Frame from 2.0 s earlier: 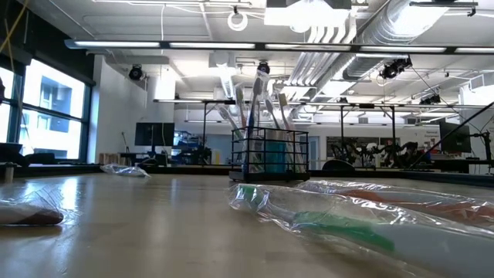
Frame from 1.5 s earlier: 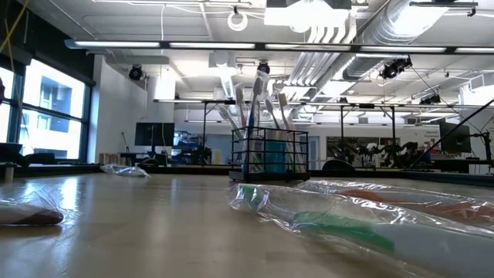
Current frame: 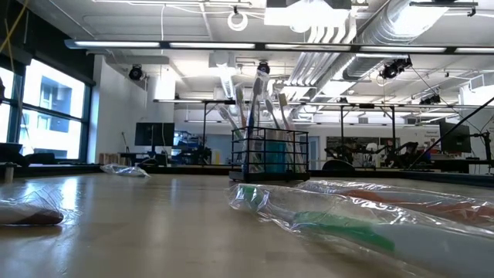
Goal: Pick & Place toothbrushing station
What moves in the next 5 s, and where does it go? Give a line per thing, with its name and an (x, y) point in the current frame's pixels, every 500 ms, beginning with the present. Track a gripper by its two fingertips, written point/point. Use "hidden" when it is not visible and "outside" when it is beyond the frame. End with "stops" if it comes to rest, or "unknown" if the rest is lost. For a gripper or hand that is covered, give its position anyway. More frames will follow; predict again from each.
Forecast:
wrapped grey toothbrush: hidden (294, 6) (300, 36) (298, 70) (290, 90) (285, 107) (284, 121) (287, 127) stops
robot's right gripper: outside outside (315, 10)/(315, 10) (294, 57)/(294, 57) (288, 71)/(289, 72) (282, 88)/(282, 88) (281, 99)/(281, 99) (286, 110)/(286, 110) (279, 117)/(280, 117) (278, 118)/(285, 121) (285, 93)/(299, 101)

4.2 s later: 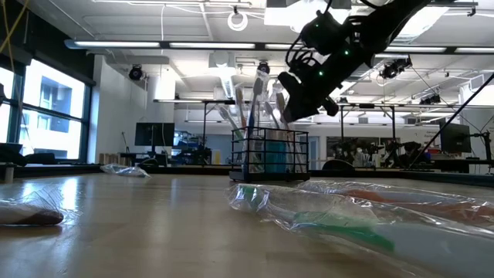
robot's left gripper: outside outside outside outside outside outside (147, 7)/outside (143, 4)/outside (141, 3)/outside stops
robot's right gripper: (281, 119)/(283, 120) (276, 109)/(288, 115) (298, 81)/(311, 88) (323, 5)/(323, 29) outside outside/(343, 10) (328, 70)/(349, 86) (314, 123)/(347, 134) (323, 191)/(358, 189) (339, 215)/(363, 211) (353, 212)/(355, 212)

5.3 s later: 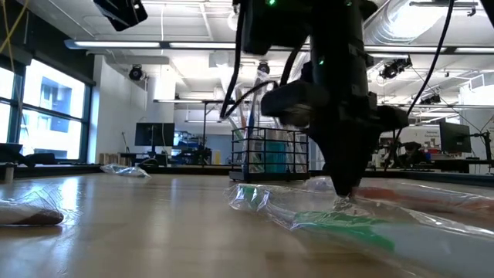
wrapped orange toothbrush: (404, 197) (372, 91) (344, 54) (332, 44) (312, 57) (297, 74) (293, 92) (289, 112) (288, 119) (289, 127) (288, 125)
robot's left gripper: (136, 24)/(128, 9) (150, 11)/outside outside outside outside (214, 12)/(215, 1) (221, 26)/(221, 16) (221, 30)/(221, 20) stops
robot's right gripper: (348, 190)/(349, 190) (332, 87)/(333, 87) (323, 32)/(324, 32) (321, 27)/(321, 28) (307, 30)/(307, 30) (293, 57)/(293, 58) (287, 75)/(287, 75) (280, 92)/(281, 92) (282, 100)/(282, 100) (282, 110)/(282, 110) (281, 110)/(282, 110)

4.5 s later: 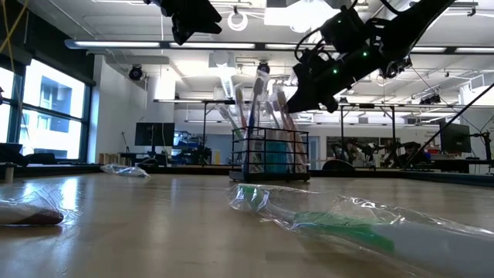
robot's right gripper: (282, 110)/(282, 110) (281, 110)/(282, 110) (281, 108)/(281, 109) (276, 121)/(276, 121) (276, 123)/(277, 123) (279, 125)/(280, 126) (282, 124)/(283, 125) (282, 125)/(283, 125) (285, 122)/(286, 122) (288, 125)/(293, 127) (293, 110)/(297, 112)

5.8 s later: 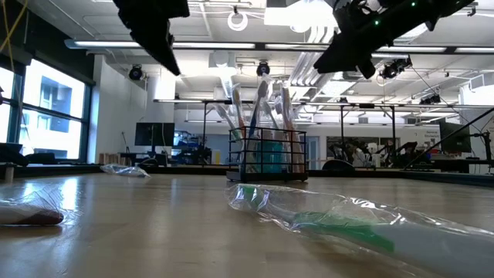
robot's left gripper: (180, 73)/(179, 71) (163, 90)/(162, 88) (136, 115)/(144, 112) (120, 145)/(138, 145) (133, 149)/(156, 148) (122, 158)/(146, 159) (134, 170)/(156, 167) (130, 169)/(152, 167) (131, 169)/(151, 166) (130, 171)/(150, 169) (128, 178)/(145, 175)
robot's right gripper: (314, 67)/(317, 71) (314, 66)/(317, 70) (314, 66)/(318, 70) (314, 66)/(317, 70) (314, 66)/(317, 70) (316, 71)/(319, 75) (317, 72)/(319, 76) (319, 75)/(321, 79) stops

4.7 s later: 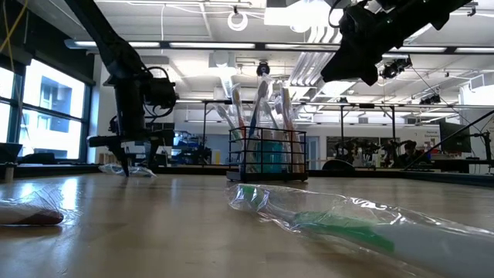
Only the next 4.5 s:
wrapped blue and white toothbrush: (127, 171) (125, 171) (137, 168) (147, 149) (174, 88) (200, 45) (218, 26) (235, 8) (243, 13) (244, 13)
robot's left gripper: (126, 177)/(146, 174) (129, 178)/(140, 177) (139, 177)/(140, 177) (148, 156)/(149, 156) (177, 101)/(178, 100) (201, 32)/(202, 31) outside (238, 7)/(237, 5) (244, 18)/(244, 16) (244, 18)/(244, 16)
robot's right gripper: (321, 75)/(323, 79) (321, 75)/(323, 79) (324, 78)/(325, 82) (326, 81)/(328, 85) (320, 70)/(321, 76) outside/(302, 9) outside outside outside outside

